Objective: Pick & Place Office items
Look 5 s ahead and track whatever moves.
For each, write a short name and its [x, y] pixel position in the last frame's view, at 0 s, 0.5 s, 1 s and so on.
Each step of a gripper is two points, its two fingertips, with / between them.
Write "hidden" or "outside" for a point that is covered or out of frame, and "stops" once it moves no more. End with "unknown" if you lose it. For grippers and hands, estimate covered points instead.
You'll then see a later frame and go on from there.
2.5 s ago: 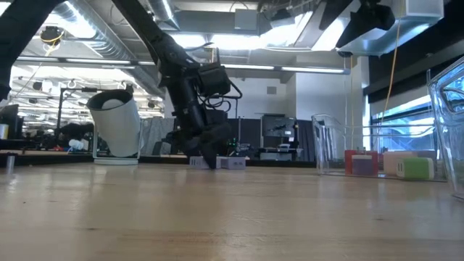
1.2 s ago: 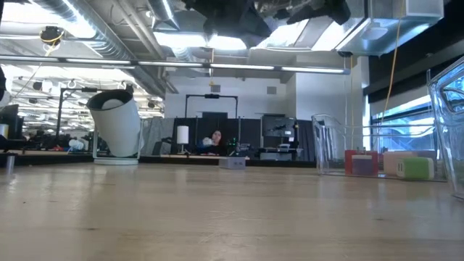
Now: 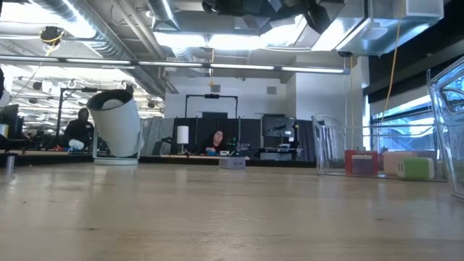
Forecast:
white rectangular USB charger: [260, 16] [265, 17] [302, 22] [361, 41] [397, 80] [405, 122] [405, 136] [402, 138] stops
robot's left gripper: [261, 17]/[274, 14] [262, 14]/[279, 5] [253, 23]/[272, 16] [248, 35]/[266, 30] [243, 44]/[261, 41] [242, 47]/[260, 44] [241, 51]/[261, 44] [239, 70]/[258, 61] [238, 101]/[255, 94] [223, 146]/[236, 147] [231, 158]/[241, 160]
robot's right gripper: [256, 11]/[263, 22] [258, 14]/[264, 25] [292, 23]/[299, 32] [360, 43]/[368, 48] [390, 79]/[400, 80] [394, 132]/[406, 134] [394, 138]/[409, 139] [377, 128]/[408, 134] [328, 56]/[350, 70] [322, 45]/[340, 53] [325, 55]/[342, 59]

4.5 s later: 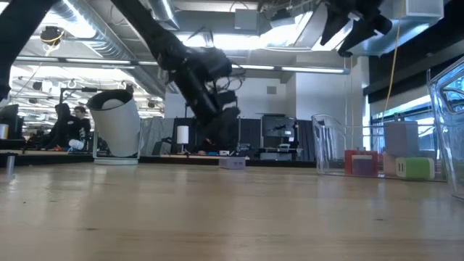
white rectangular USB charger: [401, 138] [401, 138] [401, 138] [401, 138] [401, 138] [401, 138] [396, 142] [369, 159] [364, 162] stops
white multi-port USB charger: [232, 163] [232, 163] [231, 162] [229, 162] [229, 161] [234, 151] [248, 101] [256, 39] [266, 11] [271, 12] [276, 12]
robot's left gripper: [223, 146]/[236, 147] [231, 158]/[241, 160] [231, 156]/[241, 159] [226, 157]/[237, 161] [224, 163]/[237, 163] [230, 159]/[243, 157] [248, 106]/[259, 102] [254, 38]/[265, 36] [262, 17]/[274, 16] [265, 10]/[278, 8] [267, 6]/[280, 4]
robot's right gripper: [322, 45]/[340, 53] [325, 55]/[342, 59] [327, 59]/[343, 62] [327, 60]/[342, 63] [327, 60]/[341, 63] [327, 60]/[341, 63] [322, 57]/[336, 61] [315, 51]/[332, 60] [296, 22]/[311, 42] outside/[292, 17] outside/[270, 25]

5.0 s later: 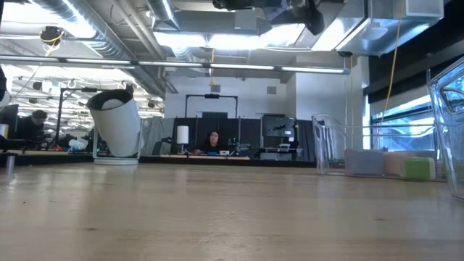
white rectangular USB charger: [364, 162] [364, 162] [364, 162] [364, 162] [364, 162] [364, 162] [364, 162] [367, 162] [370, 162] [374, 162] [375, 162]
white multi-port USB charger: [276, 12] [278, 11] [277, 11] [281, 10] [307, 11] [327, 23] [340, 78] [340, 108] [337, 131] [333, 155] [334, 161]
robot's left gripper: [267, 6]/[280, 4] [267, 7]/[280, 4] [266, 5]/[279, 4] [260, 17]/[277, 11] [248, 27]/[266, 26] [246, 29]/[263, 30] [243, 34]/[261, 34] [244, 40]/[261, 39] [244, 40]/[261, 39] [244, 43]/[261, 42] [256, 21]/outside
robot's right gripper: outside/[270, 25] [262, 1]/[267, 17] [263, 2]/[266, 14] [271, 7]/[275, 18] [300, 4]/[303, 14] [318, 17]/[322, 25] [330, 75]/[335, 84] [335, 108]/[341, 117] [339, 125]/[348, 134] [334, 120]/[351, 137] [334, 115]/[355, 139]

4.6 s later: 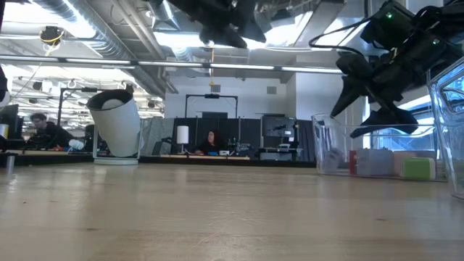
robot's left gripper: [247, 47]/[263, 43] [245, 17]/outside [191, 12]/outside [175, 36]/[175, 11] [154, 54]/[154, 29] [139, 59]/[138, 35] [137, 87]/[139, 65] [135, 93]/[140, 74] [132, 95]/[139, 77] [100, 99]/[119, 95] [96, 101]/[116, 98]
robot's right gripper: [332, 118]/[350, 136] [336, 113]/[356, 138] [331, 105]/[344, 128] [316, 63]/[317, 93] [315, 70]/[317, 97] [328, 69]/[331, 94] [343, 58]/[345, 83] [350, 60]/[353, 84] [346, 83]/[346, 108] [344, 104]/[356, 120] [344, 103]/[355, 120]

